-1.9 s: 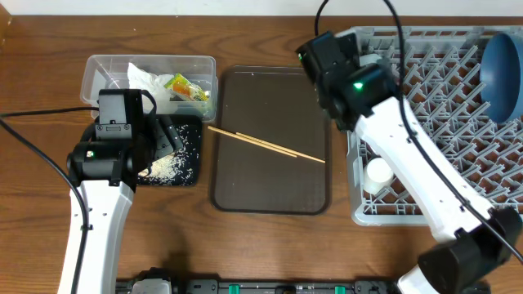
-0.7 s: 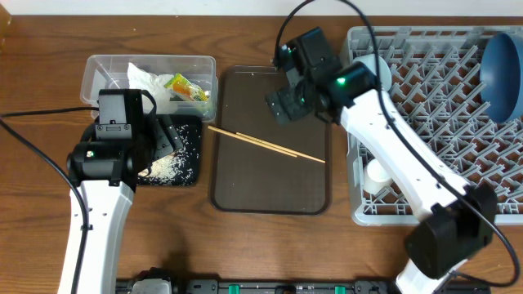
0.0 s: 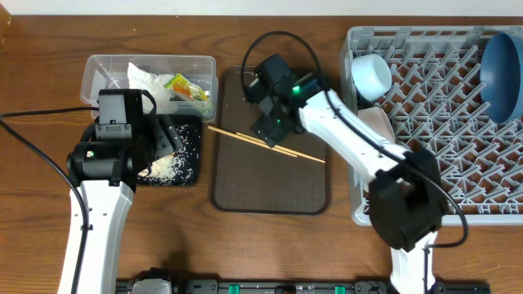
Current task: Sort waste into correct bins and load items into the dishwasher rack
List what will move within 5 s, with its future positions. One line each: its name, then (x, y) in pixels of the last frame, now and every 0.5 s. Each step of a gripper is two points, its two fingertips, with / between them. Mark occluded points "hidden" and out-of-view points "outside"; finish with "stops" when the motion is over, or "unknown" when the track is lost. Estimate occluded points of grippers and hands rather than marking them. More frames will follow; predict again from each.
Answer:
wooden chopstick: (253, 142) (253, 142) (253, 142) (257, 139) (292, 124) (348, 102) (404, 80) (412, 83) (409, 94) (405, 104) (405, 104)
robot's right gripper: (262, 137)/(282, 115) (250, 145)/(262, 128) (253, 147)/(260, 136) (262, 144)/(263, 142) (269, 125)/(269, 125) (343, 79)/(343, 79) (415, 78)/(415, 78) (401, 92)/(427, 93) (354, 80)/(381, 73) (272, 114)/(292, 96) (262, 140)/(273, 128)

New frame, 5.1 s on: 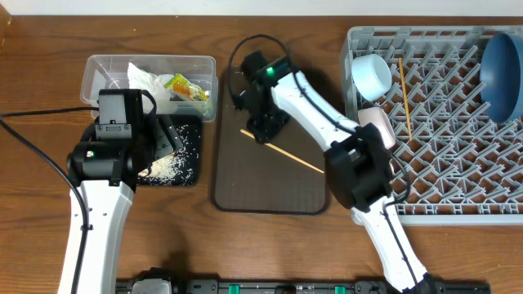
wooden chopstick: (282, 151) (280, 154) (301, 122) (360, 100) (411, 100) (406, 105) stops
robot's right gripper: (260, 143)/(269, 134) (261, 140)/(261, 140) (271, 126)/(271, 126) (376, 55)/(376, 55) (415, 68)/(415, 68) (403, 74)/(435, 74) (407, 70)/(456, 67) (434, 108)/(499, 101) (411, 100)/(470, 90) (386, 162)/(432, 158) (387, 167)/(433, 166)

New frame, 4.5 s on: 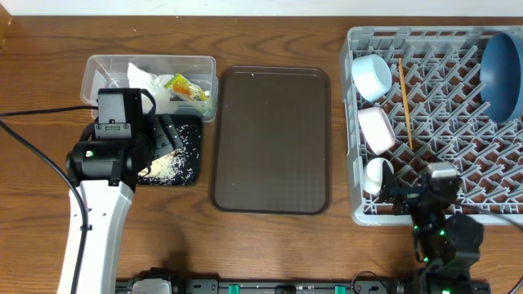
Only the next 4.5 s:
robot's left gripper: (133, 147)/(170, 131) (133, 147)/(170, 131) (133, 147)/(170, 131) (133, 147)/(170, 131) (131, 113)/(172, 105) (148, 155)/(188, 158) (152, 166)/(191, 168) stops

